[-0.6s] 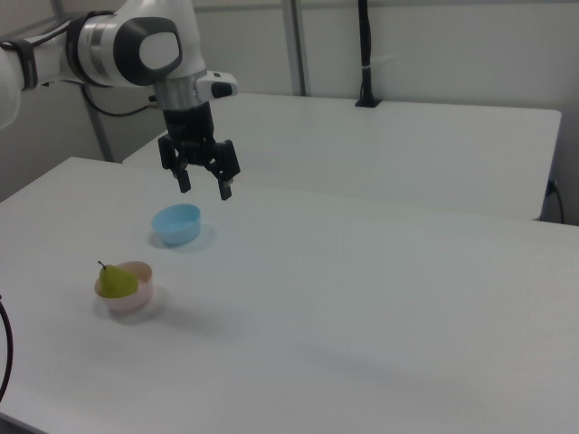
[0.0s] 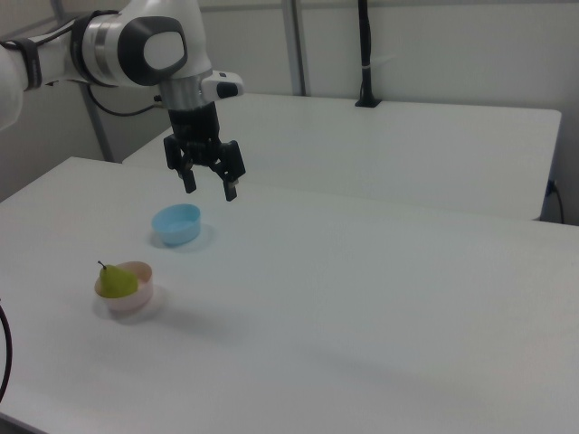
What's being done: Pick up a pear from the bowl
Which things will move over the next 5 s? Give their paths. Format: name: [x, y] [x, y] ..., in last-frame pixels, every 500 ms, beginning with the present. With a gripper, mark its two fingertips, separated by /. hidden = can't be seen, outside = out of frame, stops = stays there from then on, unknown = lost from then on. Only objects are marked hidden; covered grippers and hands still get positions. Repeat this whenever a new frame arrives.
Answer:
green pear: [118, 281] [118, 281] [118, 281] [119, 282] [120, 282] [136, 278] [185, 267] [230, 258] [235, 273] stops
gripper: [232, 199]/[195, 192] [198, 190]/[160, 187] [148, 221]/[109, 223] [143, 264]/[106, 268] [136, 286]/[108, 289] [136, 278]/[111, 281] [176, 232]/[149, 233] [245, 263]/[219, 262] [252, 270]/[215, 268] [261, 198]/[222, 195] [286, 173]/[246, 167]

